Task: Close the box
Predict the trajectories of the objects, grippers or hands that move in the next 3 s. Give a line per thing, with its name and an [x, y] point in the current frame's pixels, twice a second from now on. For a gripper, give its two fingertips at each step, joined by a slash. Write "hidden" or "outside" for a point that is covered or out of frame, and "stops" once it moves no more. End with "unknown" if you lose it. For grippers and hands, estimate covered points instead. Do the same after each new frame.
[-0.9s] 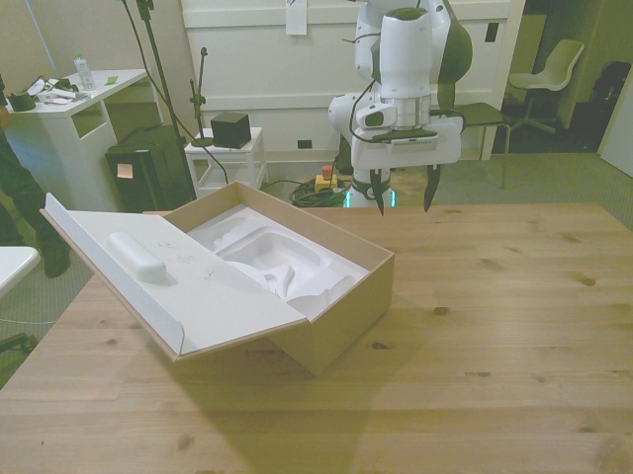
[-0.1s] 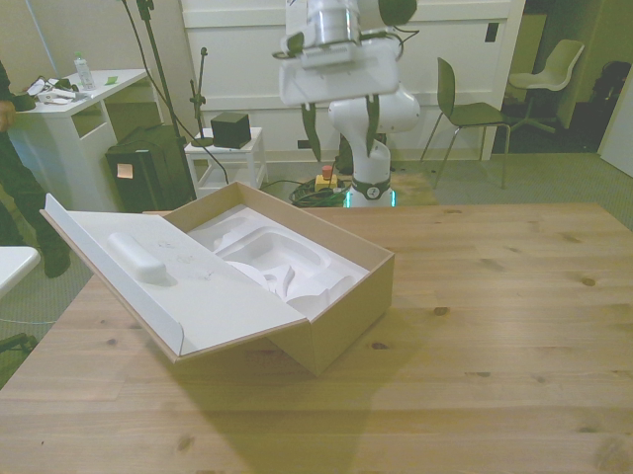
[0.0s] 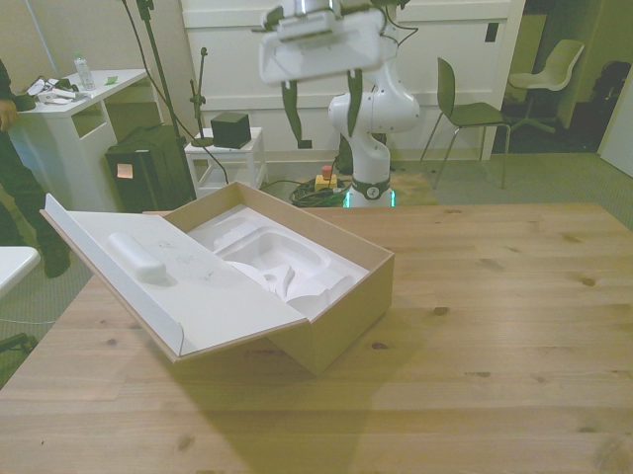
cardboard box lid: [174, 279] [174, 279] [174, 279] [174, 279] [174, 279] [208, 253] [253, 217]
gripper: [306, 139]/[352, 134] [187, 101]/[231, 91] [61, 121]/[89, 120] [8, 163]/[26, 172] [18, 236]/[34, 251] [91, 256]/[120, 259] [292, 211]/[344, 196]

